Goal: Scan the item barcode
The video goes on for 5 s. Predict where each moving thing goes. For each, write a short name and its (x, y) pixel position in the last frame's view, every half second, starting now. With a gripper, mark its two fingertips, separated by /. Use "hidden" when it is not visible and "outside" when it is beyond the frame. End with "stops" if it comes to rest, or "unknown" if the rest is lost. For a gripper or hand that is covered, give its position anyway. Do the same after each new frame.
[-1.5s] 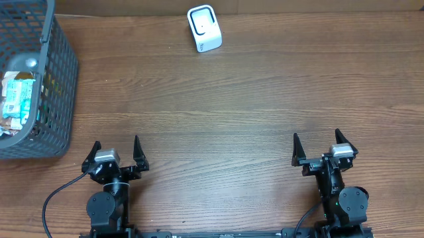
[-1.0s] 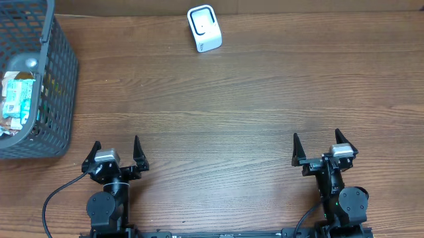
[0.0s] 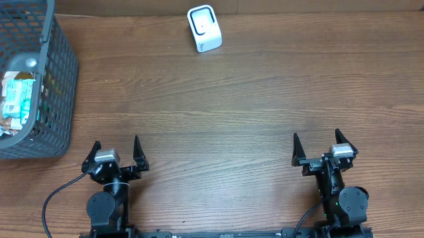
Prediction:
robot's left gripper: (101, 142)/(136, 137) (101, 142)/(136, 137) (101, 142)/(136, 137) (101, 142)/(136, 137) (101, 142)/(136, 137) (101, 142)/(136, 137) (101, 142)/(136, 137) (97, 131)/(136, 131) (47, 104)/(103, 101) (73, 53)/(117, 48) outside/(30, 10)

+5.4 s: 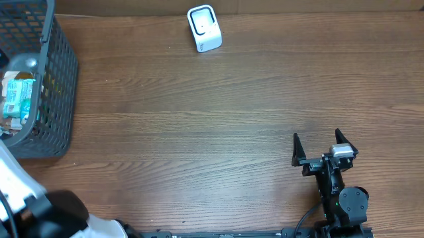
yellow bottle with silver cap: (42, 75) (42, 75) (42, 75) (42, 75) (42, 75) (40, 73) (18, 46) (23, 13) (108, 22) (198, 54) hidden
robot's left gripper: outside outside/(27, 59) (8, 73)/(36, 64) (28, 71)/(54, 66) (35, 73)/(54, 69) (38, 71)/(49, 69) (8, 42)/(20, 40) outside (102, 5)/(116, 5) (193, 39)/(205, 38) (249, 61)/(260, 62)

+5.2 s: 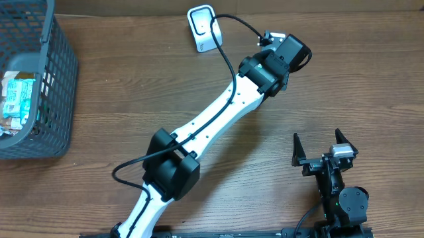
robot's left gripper: (258, 69)/(269, 71) (258, 73)/(268, 74) (254, 80)/(266, 81) (245, 79)/(275, 81) (197, 15)/(237, 12) (3, 42)/(41, 13) outside outside/(19, 86) (11, 122)/(42, 101) (20, 120)/(50, 100) (31, 127)/(59, 108)

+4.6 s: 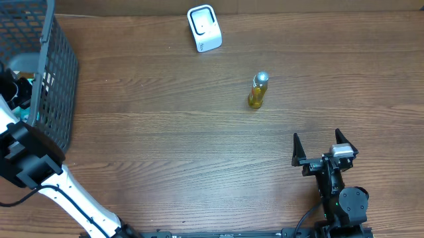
green and white cup container: (27, 110) hidden hidden hidden hidden hidden (212, 95) (226, 113) (227, 117) stops
robot's left gripper: (23, 122)/(52, 102) (32, 128)/(60, 108) (39, 124)/(55, 112) outside (42, 37)/(66, 24) (161, 68)/(182, 62) (215, 111)/(234, 105) (218, 120)/(235, 114) (213, 127)/(241, 118) (203, 93)/(235, 86) (77, 19)/(117, 7)

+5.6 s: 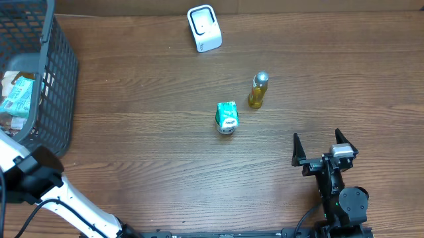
teal wipes packet: (20, 97) (20, 97) (20, 97) (20, 97) (20, 97) (20, 96) (20, 96) (19, 93) hidden hidden (104, 53)
brown and white snack bag: (16, 106) (16, 106) (16, 106) (16, 106) (17, 105) (18, 104) (18, 103) (19, 101) hidden hidden (106, 70)
robot's left gripper: outside outside/(23, 91) outside/(29, 93) (6, 113)/(37, 99) (7, 115)/(39, 101) outside/(22, 87) (1, 102)/(33, 90) (16, 96)/(22, 93) outside outside (112, 54)/(113, 53)

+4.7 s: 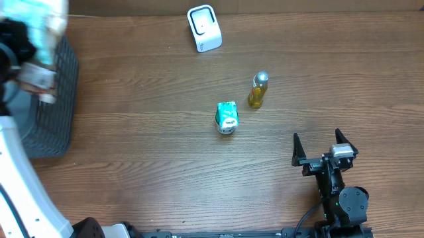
teal wipes packet: (30, 28) (142, 65) (166, 95) (167, 101) (167, 101) (167, 101) (173, 104) (185, 110) (189, 112) stops
brown and white snack bag: (38, 48) (140, 82) (162, 106) (158, 113) stops
robot's left gripper: (26, 32)/(27, 31) (139, 68)/(140, 67) (162, 94)/(163, 93) (150, 93)/(179, 83) (154, 92)/(170, 91) (154, 99)/(166, 98) (164, 102)/(164, 102) (185, 106)/(186, 106) (176, 100)/(176, 100) (189, 117)/(189, 117) (193, 110)/(193, 110)

